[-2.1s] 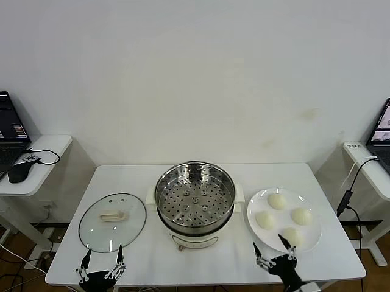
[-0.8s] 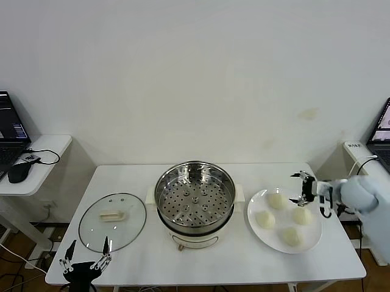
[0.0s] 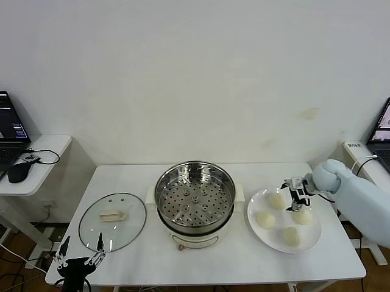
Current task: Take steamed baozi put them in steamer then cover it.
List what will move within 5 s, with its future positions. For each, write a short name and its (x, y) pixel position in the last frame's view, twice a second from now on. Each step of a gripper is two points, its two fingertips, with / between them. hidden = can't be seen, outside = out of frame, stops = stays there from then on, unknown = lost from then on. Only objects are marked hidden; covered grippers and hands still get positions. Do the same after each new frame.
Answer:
white baozi: (277, 201) (277, 201) (277, 201) (279, 192) (264, 162) (221, 153) (192, 172) (191, 179) stops
robot's left gripper: (68, 236)/(100, 233) (66, 235)/(98, 232) (66, 234)/(98, 231) (66, 233)/(98, 229) (72, 229)/(102, 226) (72, 226)/(103, 223) (71, 224)/(101, 221) (72, 224)/(102, 221) (71, 223)/(101, 220) stops
robot's right gripper: (280, 191)/(285, 211) (277, 193)/(281, 211) (277, 195)/(281, 209) (279, 185)/(282, 199) (257, 149)/(261, 164) (209, 150)/(217, 164) (187, 170)/(199, 181) (186, 177)/(200, 185) (186, 170)/(205, 183) (224, 156)/(236, 177) (266, 177)/(274, 200)

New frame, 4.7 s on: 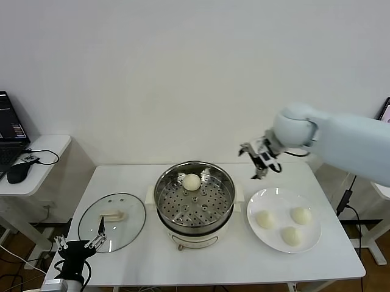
white baozi: (265, 220) (265, 220) (265, 219) (266, 216) (267, 212) (269, 204) (250, 167) (200, 170) (184, 188) (175, 200) (175, 200)
robot's right gripper: (247, 161)/(257, 183) (272, 188)/(279, 211) (272, 208)/(279, 229) (265, 210)/(271, 231) (263, 212)/(267, 228) (269, 197)/(273, 212) (247, 160)/(250, 176) (200, 167)/(202, 184) (180, 188)/(181, 204) (177, 189)/(180, 211) (214, 168)/(220, 191)

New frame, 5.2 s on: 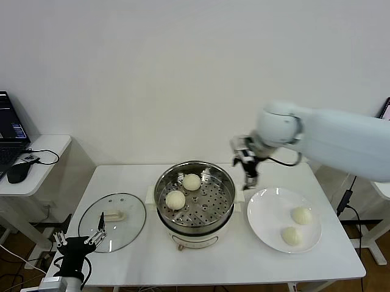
white baozi: (292, 236) (292, 236) (292, 236) (292, 236) (292, 236) (291, 221) (263, 169) (213, 176) (207, 193) (200, 210) (199, 213)
robot's left gripper: (69, 214)/(101, 212) (71, 217)/(103, 216) (71, 219)/(103, 218) (70, 219)/(101, 217) (69, 218)/(100, 216) (67, 216)/(100, 214) (68, 214)/(100, 213) (63, 214)/(96, 212) stops
robot's right gripper: (240, 170)/(247, 193) (286, 202)/(294, 226) (299, 223)/(307, 247) (294, 226)/(301, 248) (292, 229)/(297, 246) (291, 215)/(294, 230) (262, 162)/(265, 177) (211, 171)/(218, 186) (195, 193)/(209, 203) (193, 207)/(208, 216) (191, 203)/(213, 215)

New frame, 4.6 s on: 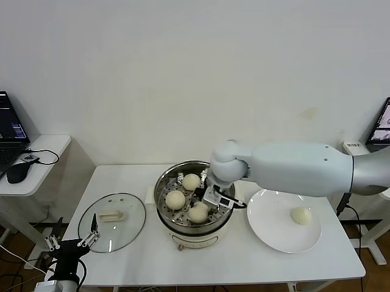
white baozi: (302, 215) (302, 215) (302, 215) (302, 215) (302, 215) (302, 215) (302, 215) (301, 212) (293, 196) (253, 179) (225, 175)
robot's left gripper: (61, 217)/(93, 214) (61, 216)/(93, 212) (59, 212)/(92, 209) (61, 213)/(93, 211) (65, 213)/(97, 212) (65, 214)/(97, 212) (66, 214)/(98, 212) (66, 214)/(98, 212) (69, 211)/(101, 210) stops
robot's right gripper: (193, 210)/(208, 218) (192, 197)/(214, 210) (227, 163)/(242, 183) (280, 176)/(288, 199) (305, 198)/(311, 220) (306, 207)/(311, 228) (300, 208)/(304, 227) (301, 208)/(304, 223) (296, 189)/(298, 203) (256, 158)/(259, 174) (223, 168)/(225, 185)

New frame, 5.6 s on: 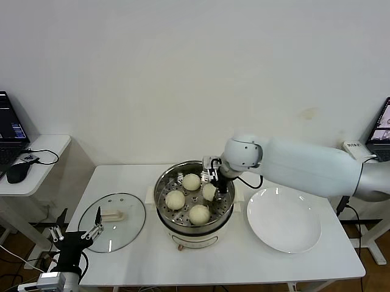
robot's left gripper: (65, 209)/(98, 207) (65, 209)/(98, 207) (65, 208)/(97, 206) (66, 209)/(98, 208) (67, 210)/(99, 210) (75, 205)/(95, 218) (96, 208)/(102, 223) (100, 201)/(104, 216) (103, 195)/(107, 210) (107, 195)/(110, 206) (108, 200)/(109, 202)
robot's right gripper: (213, 186)/(215, 201) (214, 188)/(215, 204) (213, 176)/(215, 199) (221, 156)/(215, 180) (244, 141)/(224, 159) (314, 175)/(287, 180) (341, 201)/(311, 202) (347, 213)/(317, 213) (346, 218)/(316, 217) (341, 221)/(312, 220) (337, 222)/(309, 221)

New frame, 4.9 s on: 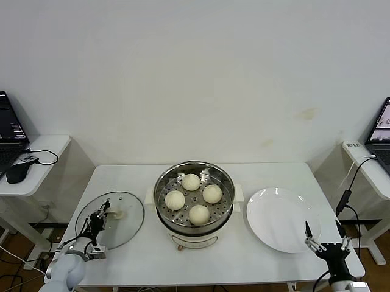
glass lid with cream handle: (110, 221) (97, 214) (92, 202) (116, 194) (147, 192) (174, 192) (190, 192) (193, 193) stops
robot's left gripper: (108, 199)/(110, 203) (99, 194)/(100, 195) (82, 180)/(83, 181) (108, 168)/(108, 170) (140, 166)/(140, 168) (171, 164)/(171, 166) (190, 167)/(190, 168) (194, 169)/(195, 170) (195, 168)/(195, 170) (193, 166)/(195, 176) (171, 182)/(182, 201)
robot's right gripper: (338, 222)/(310, 222) (331, 219)/(303, 220) (322, 218)/(295, 220) (314, 220)/(287, 224) (301, 221)/(276, 225) (295, 225)/(270, 230) (293, 229)/(268, 234) (291, 230)/(267, 235) (290, 231)/(265, 237) stops

